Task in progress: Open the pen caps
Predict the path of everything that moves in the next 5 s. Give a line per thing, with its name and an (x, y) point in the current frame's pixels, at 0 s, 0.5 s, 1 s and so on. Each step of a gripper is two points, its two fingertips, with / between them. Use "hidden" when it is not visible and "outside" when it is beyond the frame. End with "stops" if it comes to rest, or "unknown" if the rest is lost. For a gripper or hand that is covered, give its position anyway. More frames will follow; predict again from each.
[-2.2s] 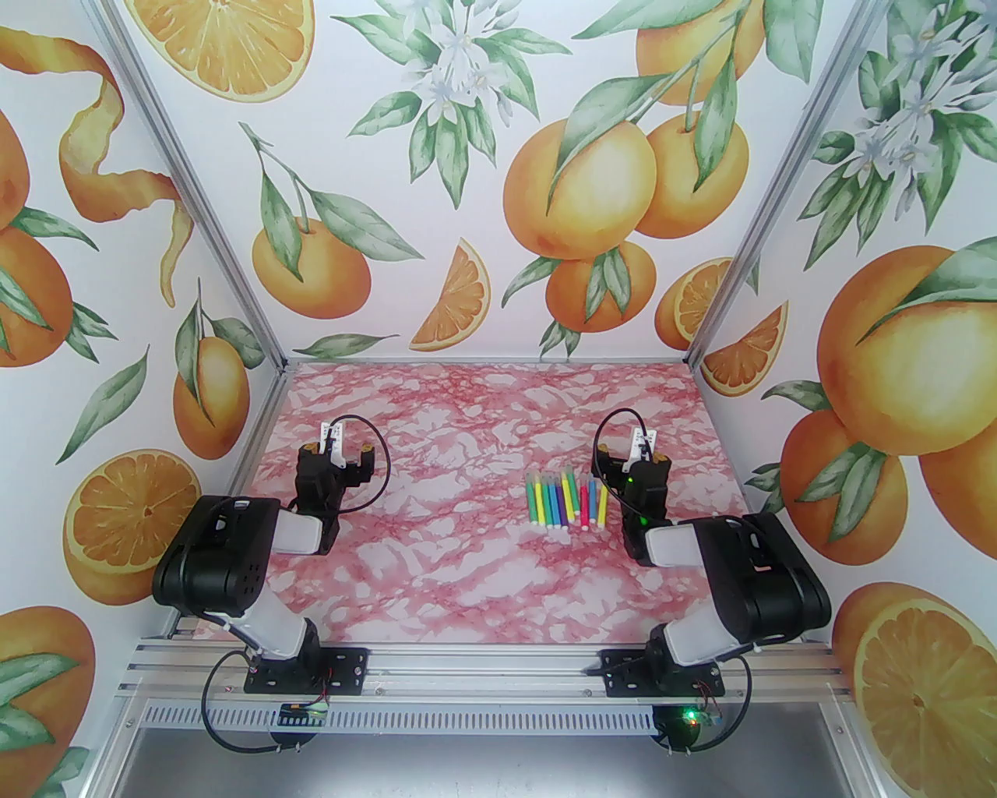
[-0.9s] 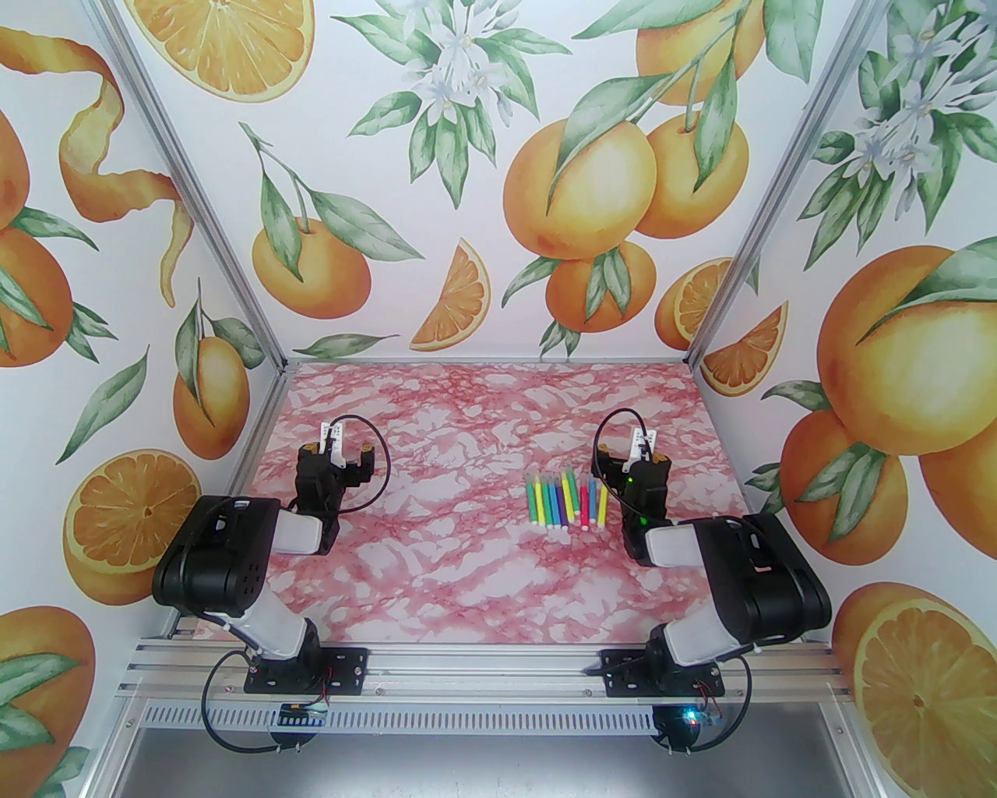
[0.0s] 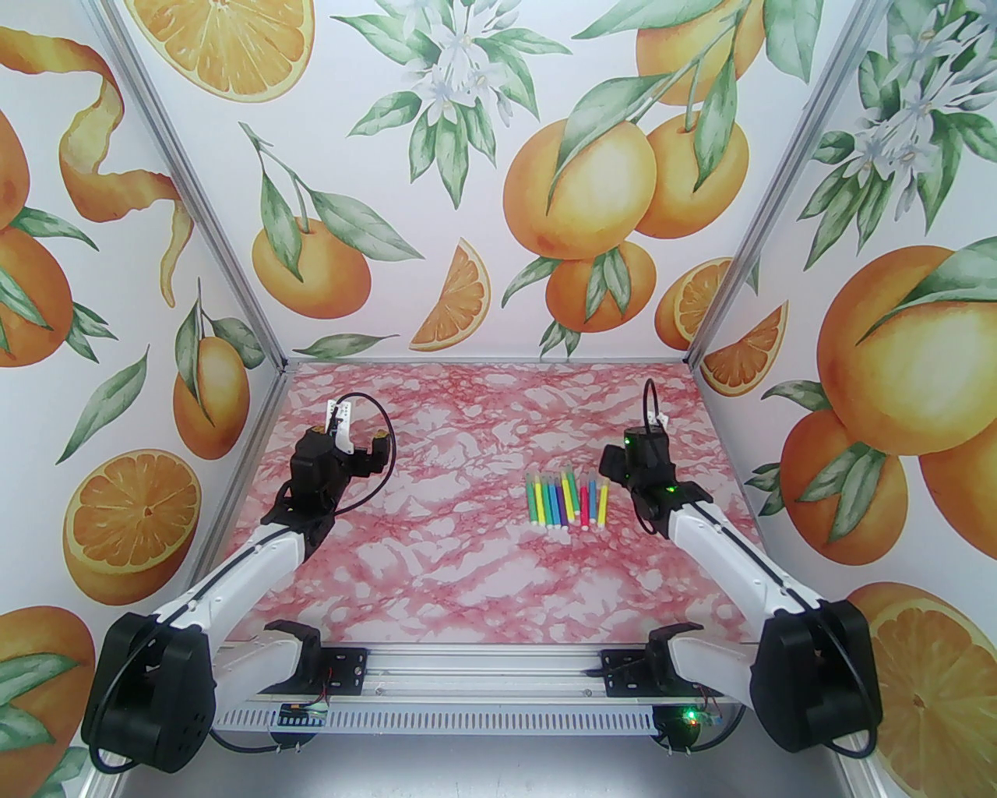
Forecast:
yellow highlighter pen: (603, 505) (603, 505) (603, 505) (603, 505) (603, 505) (603, 504) (588, 483) (545, 471) (504, 468) (495, 469) (491, 469)
clear cap of yellow pen: (604, 483) hidden hidden hidden hidden hidden (580, 450) (539, 446) (495, 441) (485, 442) (481, 441)
left gripper: (318, 427)/(383, 432) (322, 429)/(385, 435) (322, 430)/(385, 436) (322, 430)/(385, 437) (322, 429)/(385, 437) (325, 427)/(388, 434) (347, 424)/(401, 434) (401, 430)/(434, 440) (453, 436)/(467, 446) (473, 436)/(484, 445) (479, 437)/(488, 443)
right gripper: (601, 466)/(632, 460) (598, 494)/(617, 489) (594, 502)/(609, 499) (594, 504)/(609, 502) (596, 503)/(608, 501) (598, 500)/(607, 499) (583, 483)/(592, 480) (542, 478)/(551, 474) (504, 479)/(512, 474) (495, 480)/(502, 475) (491, 480)/(498, 476)

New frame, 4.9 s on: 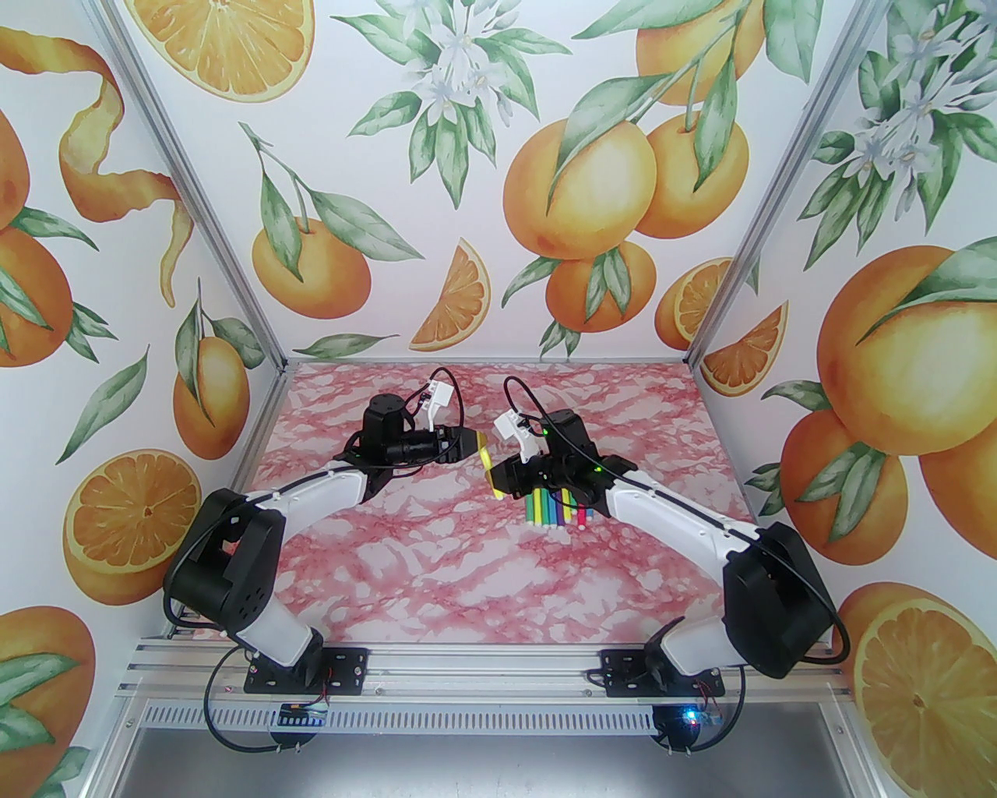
yellow highlighter pen: (491, 469) (491, 469) (491, 468) (491, 468) (495, 472) (499, 477) (509, 475) (574, 442) (610, 446) (627, 456) (633, 460)
clear cap of yellow pen: (481, 441) (482, 441) (482, 440) (483, 440) (474, 423) (465, 404) (450, 397) hidden hidden hidden hidden
left gripper: (478, 436)/(488, 443) (481, 437)/(488, 442) (484, 437)/(488, 442) (486, 438)/(488, 441) (477, 421)/(479, 424) (466, 403)/(469, 406) (452, 396)/(455, 399) (395, 424)/(400, 428) (365, 439)/(370, 442) stops
right gripper: (491, 480)/(498, 475) (490, 481)/(498, 476) (490, 482)/(497, 478) (489, 483)/(497, 478) (495, 490)/(502, 485) (500, 497)/(508, 493) (511, 497)/(519, 493) (571, 462)/(580, 460) (605, 460)/(613, 459) (623, 462)/(630, 460) (628, 464)/(636, 463)

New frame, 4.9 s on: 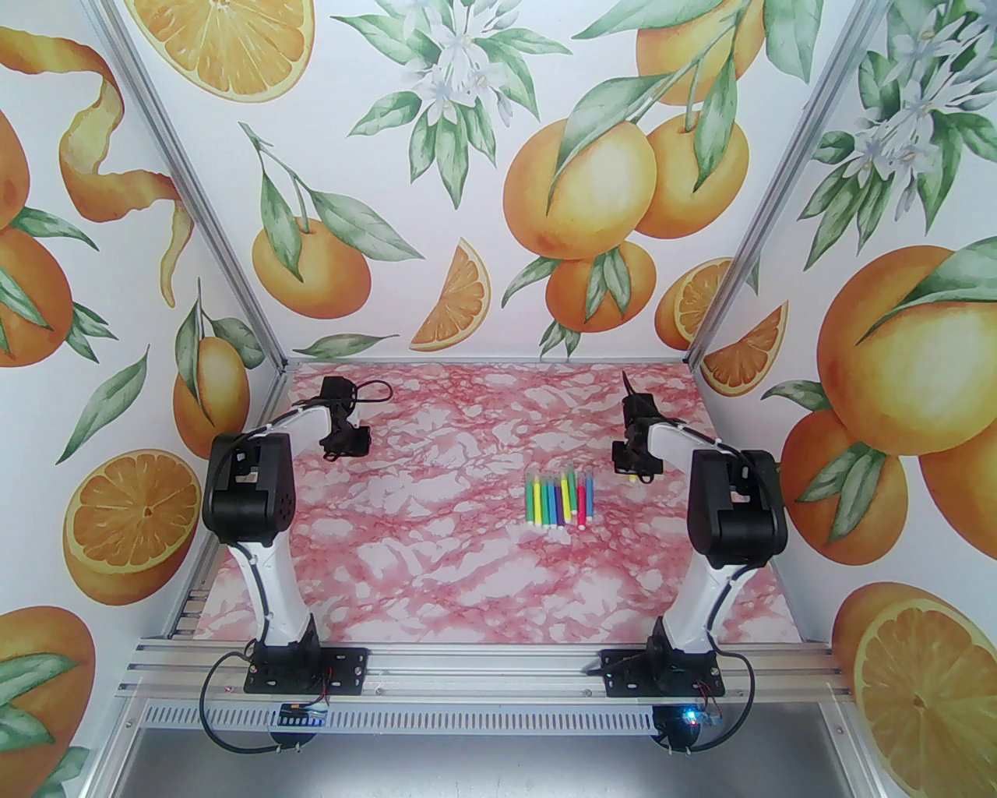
left gripper: (360, 444)/(366, 446) (360, 444)/(366, 446) (354, 443)/(374, 446) (358, 425)/(377, 429) (391, 421)/(409, 427) (403, 436)/(419, 443) (404, 442)/(420, 450) (403, 441)/(419, 449) (403, 441)/(418, 449) (402, 440)/(417, 448) (416, 442)/(431, 450)
right gripper: (628, 464)/(636, 463) (629, 464)/(637, 463) (626, 464)/(643, 463) (614, 454)/(632, 452) (584, 467)/(601, 464) (580, 483)/(596, 480) (582, 492)/(597, 490) (583, 496)/(597, 494) (585, 497)/(598, 496) (587, 495)/(595, 494) (581, 484)/(589, 482)

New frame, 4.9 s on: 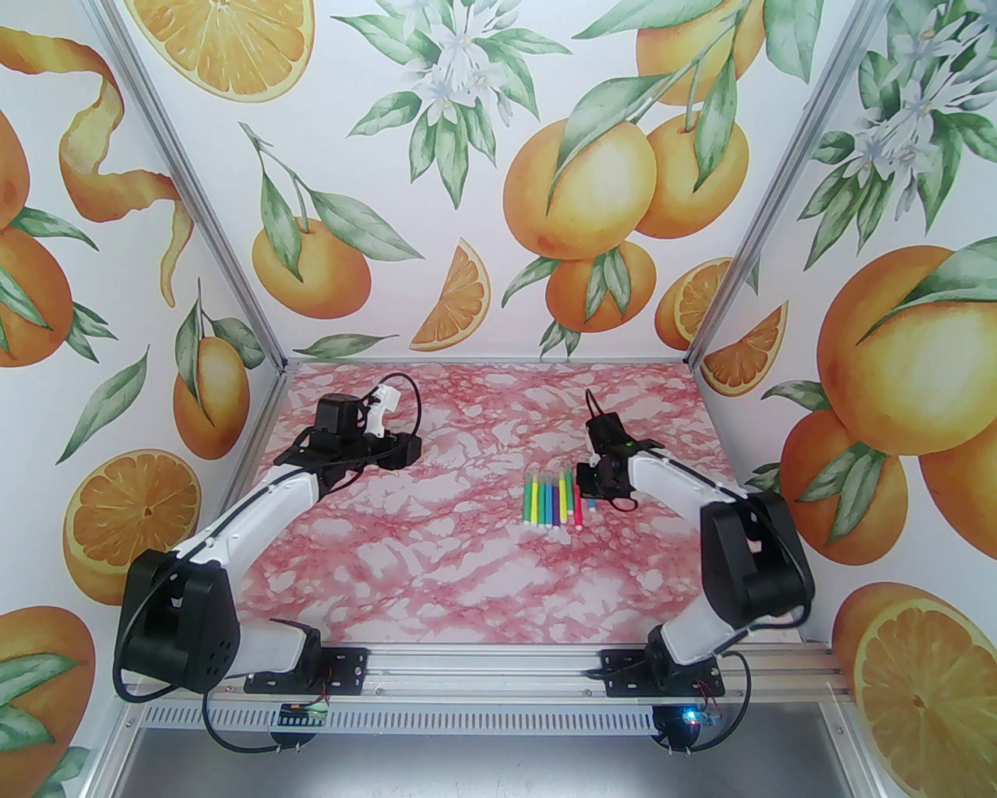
blue highlighter pen: (590, 489) (564, 471) (525, 461) (517, 462) (512, 463) (510, 463) (509, 463) (508, 464) (510, 465) (511, 466) (514, 478)
clear cap of blue pen: hidden (558, 447) (517, 435) (508, 436) (503, 436) (502, 436) (501, 435) (501, 434) (502, 432) (503, 431) (488, 409)
left gripper: (407, 441)/(422, 449) (455, 444)/(467, 454) (486, 432)/(497, 441) (495, 430)/(506, 438) (501, 429)/(511, 436) (503, 429)/(510, 436) (505, 430)/(510, 435) (507, 430)/(510, 435) (507, 429)/(510, 434) (508, 429)/(511, 434) (492, 406)/(495, 411)
right gripper: (586, 486)/(594, 485) (559, 475)/(569, 472) (525, 475)/(533, 471) (516, 476)/(524, 472) (510, 477)/(518, 472) (509, 476)/(516, 471) (507, 476)/(515, 471) (507, 476)/(514, 471) (507, 476)/(515, 472) (508, 477)/(515, 472) (512, 491)/(520, 486)

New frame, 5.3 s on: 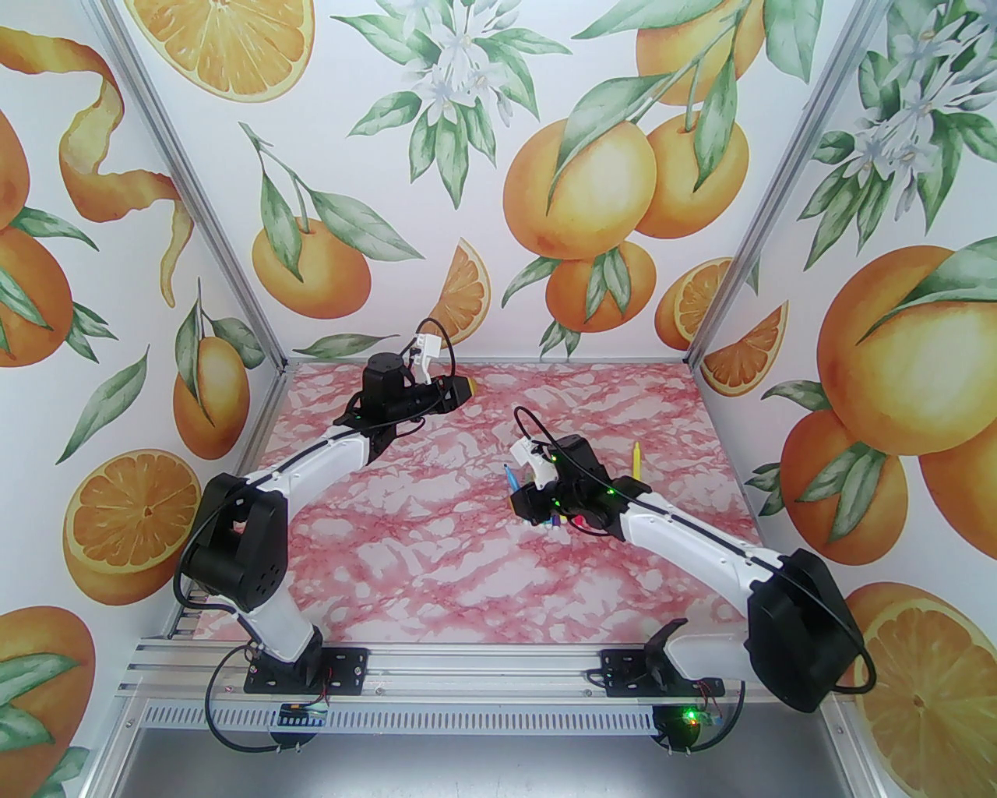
blue highlighter pen: (517, 489) (551, 472) (585, 454) (600, 453) (611, 457) (617, 460) stops
clear cap of blue pen: (472, 387) hidden hidden hidden hidden hidden hidden hidden hidden hidden (379, 450)
left gripper: (475, 383)/(478, 388) (439, 406)/(443, 410) (403, 429)/(408, 432) (391, 438)/(396, 440) (384, 443)/(390, 445) (382, 446)/(388, 447) (381, 446)/(387, 448) (376, 447)/(384, 450) (372, 447)/(385, 450) (374, 441)/(390, 447) (385, 430)/(402, 437)
right gripper: (517, 505)/(525, 500) (549, 484)/(557, 481) (581, 464)/(589, 462) (596, 460)/(604, 458) (606, 460)/(614, 458) (613, 460)/(620, 459) (615, 461)/(624, 460) (614, 461)/(626, 460) (603, 460)/(619, 458) (584, 467)/(600, 465) (572, 492)/(587, 489)

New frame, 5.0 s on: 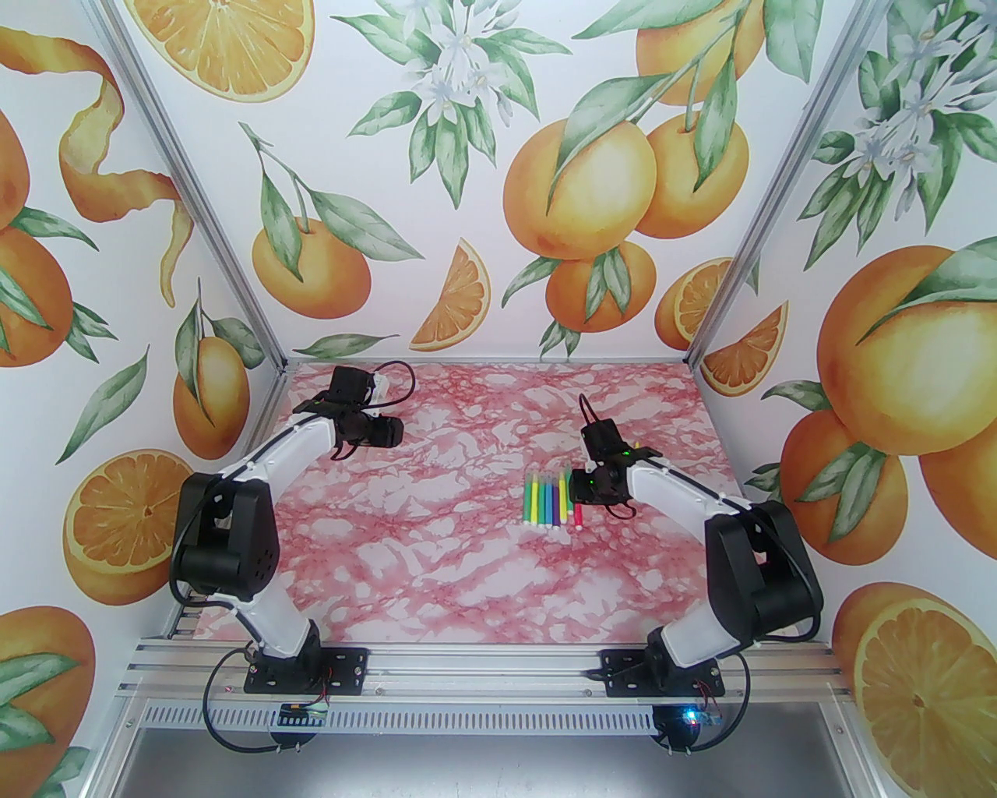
pink highlighter pen: (578, 507) (578, 507) (580, 507) (583, 507) (584, 507) (575, 482) (538, 473) (507, 466) (505, 464) stops
left gripper: (385, 430)/(402, 436) (403, 421)/(419, 427) (407, 419)/(422, 426) (407, 419)/(422, 425) (405, 416)/(421, 424) (419, 410)/(435, 416) (447, 417)/(461, 424) (472, 423)/(484, 430) (480, 425)/(489, 432) (489, 428)/(494, 434) (495, 430)/(498, 435)
right gripper: (572, 493)/(587, 489) (572, 500)/(586, 497) (573, 503)/(586, 502) (576, 503)/(589, 502) (580, 503)/(587, 502) (570, 483)/(580, 480) (536, 481)/(544, 477) (507, 480)/(515, 475) stops

